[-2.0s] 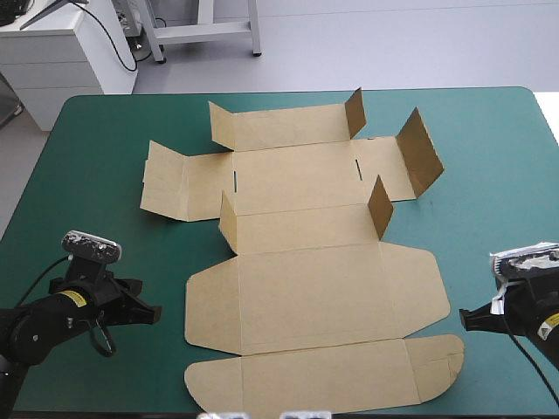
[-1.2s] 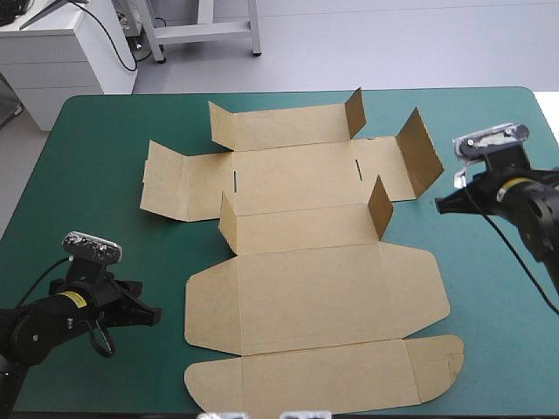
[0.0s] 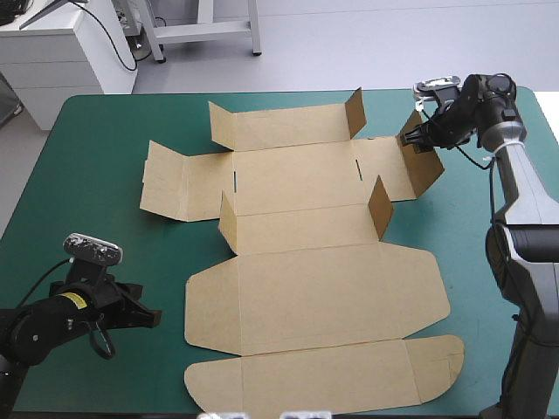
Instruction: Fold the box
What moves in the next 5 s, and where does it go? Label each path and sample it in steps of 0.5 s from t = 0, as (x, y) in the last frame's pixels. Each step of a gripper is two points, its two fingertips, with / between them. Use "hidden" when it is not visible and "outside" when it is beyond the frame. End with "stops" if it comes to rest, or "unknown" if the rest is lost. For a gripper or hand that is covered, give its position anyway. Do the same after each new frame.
brown cardboard box: (309, 260) (310, 260) (319, 256) (304, 271) (295, 281) (286, 288) (274, 297) (267, 299) (268, 295) stops
right gripper: (413, 152)/(435, 148) (415, 164)/(419, 163) (419, 153)/(423, 152) (377, 151)/(380, 149) (343, 142)/(345, 140) (306, 145)/(308, 142) (268, 160)/(268, 157) (243, 169)/(243, 165) (249, 177)/(256, 156) (298, 143)/(311, 129) (434, 85)/(459, 79)

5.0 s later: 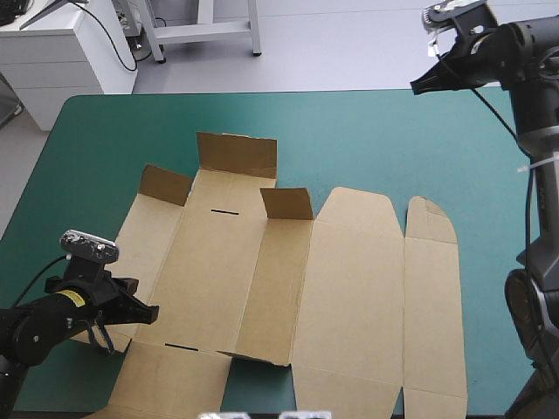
left gripper: (136, 291)/(136, 291) (135, 288)/(135, 288) (128, 279)/(128, 279) (127, 281)/(127, 281) (138, 271)/(138, 271) (135, 238)/(135, 238) (93, 232)/(93, 232) (95, 270)/(95, 271) (90, 270)/(78, 279) (125, 281)/(83, 298) (141, 286)/(118, 294)
right gripper: (442, 82)/(467, 76) (487, 112)/(505, 108) (492, 201)/(495, 200) (491, 275)/(491, 275) (493, 300)/(493, 300) (493, 303)/(493, 303) (493, 304)/(493, 304) (493, 303)/(493, 303) (493, 301)/(493, 301) stops

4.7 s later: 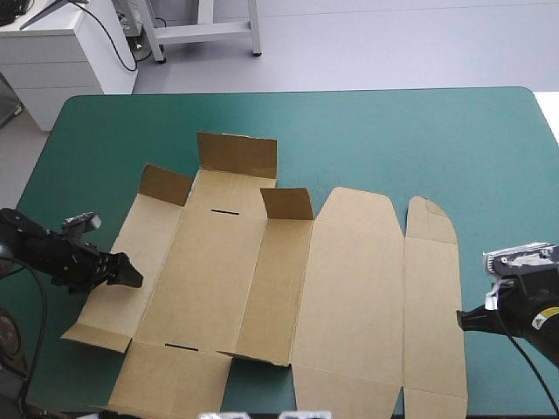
brown cardboard box: (268, 295) (270, 293) (287, 275) (307, 250) (325, 263) (315, 271) (303, 275) (292, 272) (285, 277) stops
left gripper: (141, 282)/(98, 297) (141, 290)/(135, 292) (163, 239)/(159, 240) (191, 191)/(189, 189) (228, 171)/(227, 169) (242, 176)/(241, 173) (253, 178)/(253, 176) (257, 176)/(257, 173) (250, 181)/(250, 178) (255, 186)/(255, 182) (250, 191)/(250, 187)
right gripper: (493, 299)/(493, 299) (492, 297)/(492, 297) (493, 297)/(493, 297) (493, 297)/(493, 297) (493, 297)/(493, 297) (493, 291)/(493, 291) (494, 284)/(494, 284) (496, 278)/(496, 278) (495, 277)/(495, 277) (487, 268)/(500, 268) (468, 240)/(506, 236)

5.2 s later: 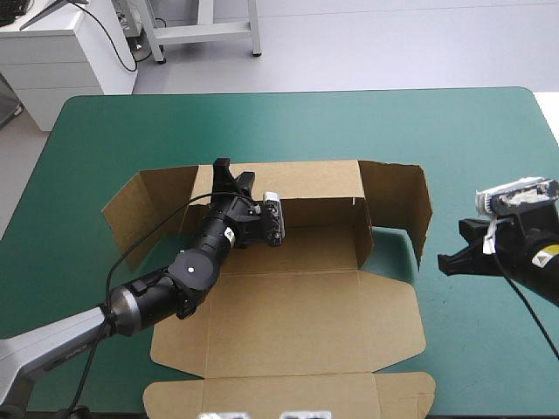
brown cardboard box: (282, 280) (281, 280) (280, 279) (279, 279) (276, 280) stops
left gripper: (246, 193)/(246, 189) (245, 192)/(245, 188) (244, 190)/(244, 187) (243, 189)/(243, 186) (243, 189)/(243, 186) (243, 189)/(243, 186) (243, 190)/(243, 186) (244, 190)/(244, 187) (244, 190)/(244, 187) (244, 191)/(245, 186) (253, 201)/(255, 178)
right gripper: (460, 227)/(507, 222) (431, 201)/(473, 195) (402, 176)/(439, 169) (382, 166)/(415, 158) (380, 187)/(412, 180) (377, 208)/(407, 200) (365, 227)/(395, 208) (352, 242)/(381, 214) (331, 236)/(363, 211) (331, 220)/(358, 204) (346, 204)/(352, 202)

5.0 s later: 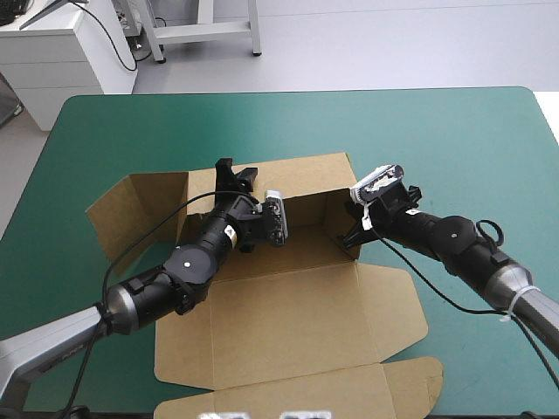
brown cardboard box: (271, 278) (300, 298) (296, 300) (299, 300) (302, 299) (307, 285) (312, 283) (315, 281) (316, 279) stops
left gripper: (249, 198)/(252, 176) (298, 230)/(294, 195) (313, 228)/(312, 222) (219, 196)/(218, 193) (125, 165)/(125, 164) (106, 153)/(106, 153) (107, 152)/(107, 152) (107, 152)/(107, 152) (107, 153)/(107, 153) (107, 154)/(107, 154) (106, 158)/(106, 158)
right gripper: (346, 204)/(352, 202) (345, 204)/(350, 202) (345, 204)/(350, 202) (349, 204)/(354, 202) (352, 204)/(357, 202) (380, 201)/(385, 199) (387, 201)/(392, 200) (382, 201)/(388, 199) (377, 200)/(382, 198) (371, 198)/(376, 197) (368, 199)/(373, 196)

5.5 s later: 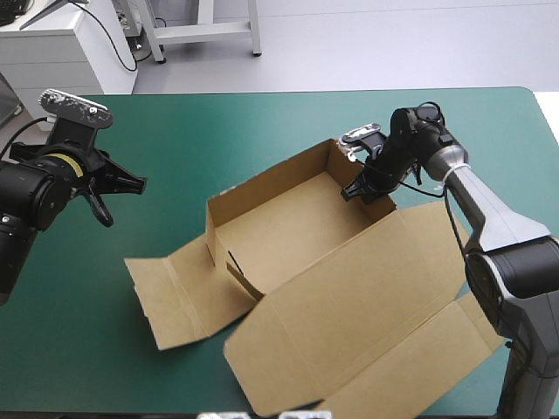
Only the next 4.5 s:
brown cardboard box: (324, 285) (357, 239) (374, 218) (374, 218) (373, 217) (371, 215) (368, 207) (361, 198) (347, 198) (344, 191)
left gripper: (105, 164)/(105, 164) (73, 164)/(73, 164) (73, 179)/(73, 179) (118, 198)/(118, 198) (176, 200)/(176, 200) (205, 187)/(205, 187) (219, 165)/(219, 165) (226, 144)/(226, 145) (231, 137)/(231, 140) (241, 147)/(241, 150)
right gripper: (365, 200)/(370, 196) (439, 154)/(445, 152) (475, 133)/(481, 131) (476, 133)/(482, 131) (475, 132)/(481, 131) (472, 130)/(478, 128) (466, 125)/(473, 124) (453, 120)/(459, 120) (416, 120)/(422, 119) (413, 116)/(419, 115)

